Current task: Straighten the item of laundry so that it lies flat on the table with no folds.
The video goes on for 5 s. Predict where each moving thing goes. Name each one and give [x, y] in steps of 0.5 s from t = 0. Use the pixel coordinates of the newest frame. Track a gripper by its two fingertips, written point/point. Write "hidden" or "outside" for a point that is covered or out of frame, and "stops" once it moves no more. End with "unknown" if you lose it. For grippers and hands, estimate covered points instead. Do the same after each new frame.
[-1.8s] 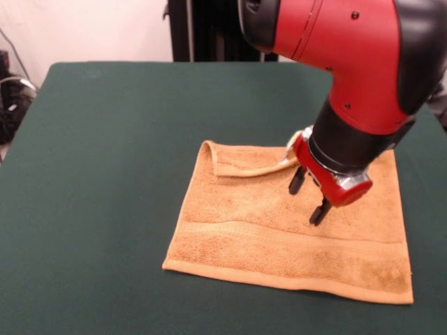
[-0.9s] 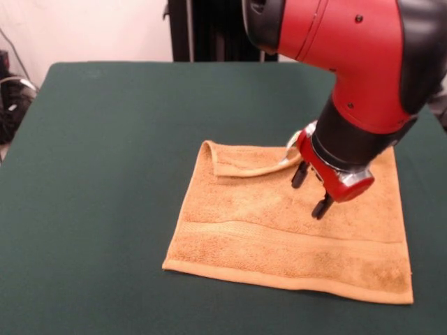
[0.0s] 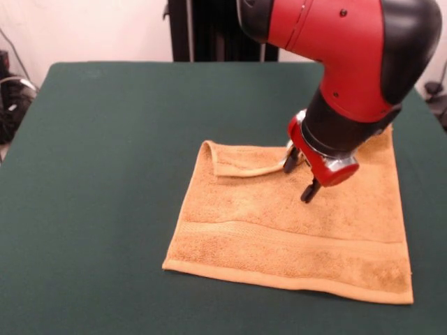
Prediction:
gripper: [301, 198]/[288, 176] [299, 197]/[286, 175] [302, 197]/[289, 175] [308, 193]/[295, 172] [310, 193]/[296, 171] [309, 192]/[296, 171] [308, 192]/[295, 171] [306, 193]/[294, 171] [308, 194]/[295, 173] stops

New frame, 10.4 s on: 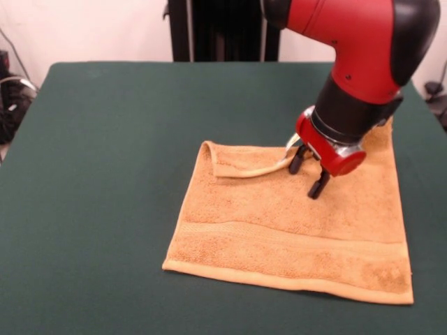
gripper: [308, 196]/[294, 176] [308, 196]/[294, 176] [308, 195]/[294, 176] [308, 195]/[294, 175] [308, 193]/[293, 174] [306, 191]/[292, 172] [305, 189]/[290, 170] [304, 188]/[289, 169] [302, 185]/[287, 166] [300, 183]/[285, 164] [299, 182]/[284, 163]

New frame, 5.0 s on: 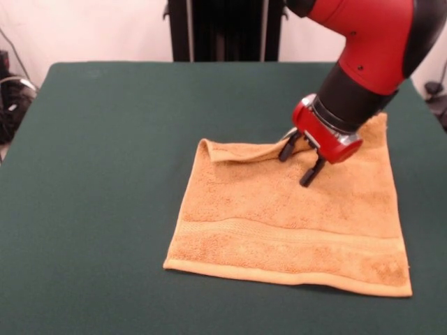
orange towel: [294, 207] [293, 206] [293, 204] [291, 201] [289, 197] [287, 194] [286, 193] [286, 191] [285, 188] stops
gripper: [299, 182]/[284, 163] [299, 182]/[283, 163] [296, 179]/[281, 161] [293, 177]/[278, 158] [286, 170]/[271, 151] [283, 168]/[269, 149] [283, 167]/[269, 149] [281, 166]/[268, 147] [278, 162]/[265, 143] [278, 162]/[264, 143] [273, 169]/[260, 149]

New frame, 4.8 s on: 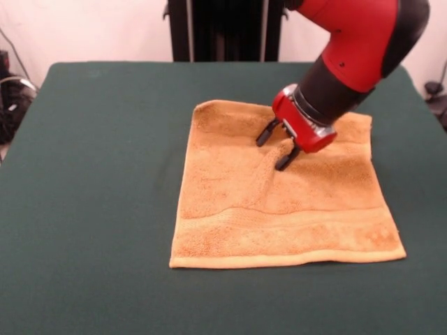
orange towel: [282, 188] [282, 191] [282, 191] [281, 196] [280, 203] [279, 209] stops
gripper: [274, 168]/[260, 149] [274, 169]/[262, 147] [274, 170]/[263, 147] [274, 174]/[266, 150] [278, 186]/[270, 161] [286, 190]/[278, 164] [316, 174]/[302, 147] [264, 151]/[248, 125] [189, 184]/[178, 159] [191, 190]/[178, 164] [198, 189]/[183, 164]

